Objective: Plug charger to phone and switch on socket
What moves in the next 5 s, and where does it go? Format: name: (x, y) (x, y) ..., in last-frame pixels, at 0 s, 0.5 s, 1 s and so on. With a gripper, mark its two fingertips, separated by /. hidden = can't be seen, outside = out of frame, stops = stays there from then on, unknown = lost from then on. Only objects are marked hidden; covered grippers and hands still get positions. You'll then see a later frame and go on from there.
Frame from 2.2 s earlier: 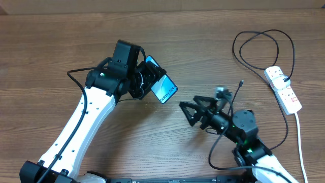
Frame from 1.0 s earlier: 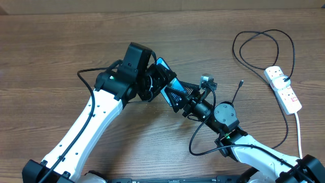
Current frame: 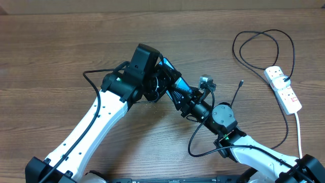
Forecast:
Galaxy smartphone with blue screen: (174, 82) (174, 82) (171, 84) (171, 90) (166, 93) (161, 94) stops
robot's left gripper: (166, 89)/(177, 77) (167, 89)/(178, 77) (165, 90)/(179, 75) (138, 83)/(155, 64) (106, 92)/(123, 72) (114, 96)/(130, 76) (119, 102)/(134, 80) (133, 99)/(146, 77) (145, 98)/(159, 77) stops
robot's right gripper: (170, 87)/(175, 84) (172, 86)/(175, 85) (173, 86)/(173, 85) (173, 94)/(173, 94) (169, 94)/(169, 94) (167, 96)/(167, 96) stops

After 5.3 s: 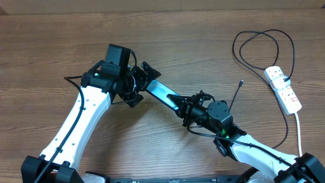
Galaxy smartphone with blue screen: (162, 95) (161, 96) (161, 96) (162, 90) (162, 89) (161, 90) (151, 89) (140, 91) (148, 97) (155, 101) (160, 101)
robot's left gripper: (143, 96)/(158, 76) (143, 96)/(158, 76) (152, 97)/(164, 80) (157, 92)/(162, 85) (162, 85)/(162, 84) (160, 87)/(160, 87) (145, 82)/(145, 82) (137, 87)/(137, 87) (144, 94)/(144, 94) (154, 99)/(154, 99) (160, 97)/(160, 97)
robot's right gripper: (168, 97)/(168, 97) (168, 97)/(168, 97) (166, 98)/(166, 98) (166, 91)/(166, 91) (167, 88)/(167, 88) (166, 87)/(164, 95) (167, 83)/(163, 103) (175, 101)/(177, 123) (175, 101)/(187, 115) (188, 99)/(203, 111) (207, 106)/(226, 119)

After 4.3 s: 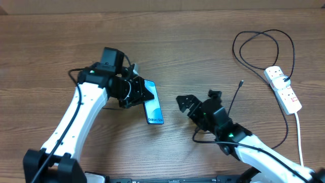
Galaxy smartphone with blue screen: (152, 102) (159, 101) (161, 101) (161, 100) (162, 100) (162, 98) (162, 97) (162, 96) (160, 95) (162, 90) (165, 86)
black charger cable: (263, 80) (263, 80) (263, 80) (263, 80) (263, 80) (263, 81) (263, 81) (262, 81) (258, 82) (253, 84) (250, 85)
robot's left gripper: (152, 98)/(152, 98) (159, 97)/(159, 97) (160, 97)/(161, 97) (161, 97)/(161, 97) (161, 96)/(161, 96) (162, 94)/(162, 94) (162, 93)/(162, 93) (162, 92)/(162, 92) (160, 91)/(160, 91) (162, 87)/(162, 87) (167, 80)/(167, 80)
robot's right gripper: (180, 99)/(194, 111) (198, 100)/(215, 112) (207, 106)/(227, 119) (213, 96)/(235, 110) (215, 99)/(238, 110) (238, 87)/(255, 99) (233, 87)/(245, 94) (230, 88)/(230, 88) (213, 98)/(213, 98) (198, 93)/(198, 93) (196, 104)/(196, 104)

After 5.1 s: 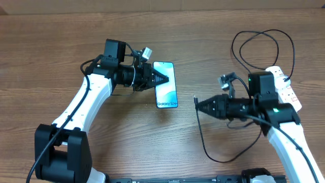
Galaxy smartphone with blue screen: (165, 85) (168, 76) (170, 67) (171, 62) (172, 59) (173, 57) (173, 54) stops
black charger cable: (249, 86) (249, 88) (248, 90) (247, 91) (247, 90) (246, 90) (245, 90) stops
robot's left gripper: (167, 80)/(167, 80) (171, 67)/(171, 67) (173, 60)/(173, 60) (173, 57)/(173, 57) (173, 56)/(173, 56) (174, 52)/(174, 52) (175, 49)/(175, 49) stops
robot's right gripper: (197, 108)/(197, 108) (200, 125)/(200, 125) (195, 135)/(195, 135) (194, 130)/(194, 130) (193, 129)/(193, 129) (193, 123)/(193, 123) (183, 127)/(183, 127) (177, 134)/(177, 134) stops

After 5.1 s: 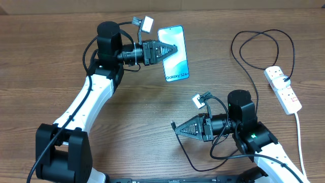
Galaxy smartphone with blue screen: (173, 53) (173, 60) (173, 65) (173, 66) (173, 68) (172, 67) (170, 65) (173, 66) (174, 67) (173, 67) (173, 70)
robot's left gripper: (175, 49)/(175, 49) (175, 55)/(175, 55) (175, 60)/(175, 60) (175, 61)/(175, 61) (174, 62)/(174, 62) (175, 65)/(175, 65) (171, 60)/(171, 60) (176, 62)/(176, 62) (176, 62)/(176, 62) (176, 63)/(176, 63) (177, 67)/(177, 67)
robot's right gripper: (176, 131)/(176, 131) (178, 110)/(178, 110) (177, 103)/(177, 103) (177, 102)/(177, 102) (177, 102)/(177, 102) (177, 97)/(177, 97) (174, 105)/(178, 102) (175, 104)/(180, 101) (176, 102)/(178, 101) (176, 101)/(176, 101) (175, 103)/(175, 103)

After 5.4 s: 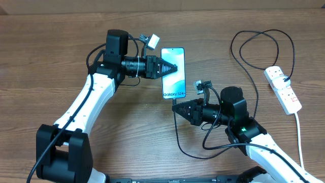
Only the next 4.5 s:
Galaxy smartphone with blue screen: (173, 73) (176, 74) (177, 74) (173, 72) (167, 83) (162, 95) (162, 101) (161, 103) (155, 101) (154, 101)
black charger cable: (240, 86) (240, 86) (240, 86) (240, 86) (240, 88) (238, 90) stops
robot's left gripper: (176, 70)/(176, 70) (180, 73)/(180, 73) (180, 74)/(180, 74) (175, 70)/(175, 70) (171, 87)/(171, 87) (163, 94)/(163, 94) (165, 102)/(165, 102) (160, 103)/(160, 103) (156, 100)/(156, 100) (153, 101)/(156, 100)
robot's right gripper: (174, 106)/(174, 106) (174, 107)/(174, 107) (174, 107)/(174, 107) (175, 103)/(178, 101) (175, 103)/(186, 101) (177, 109)/(193, 110) (185, 111)/(204, 114) stops

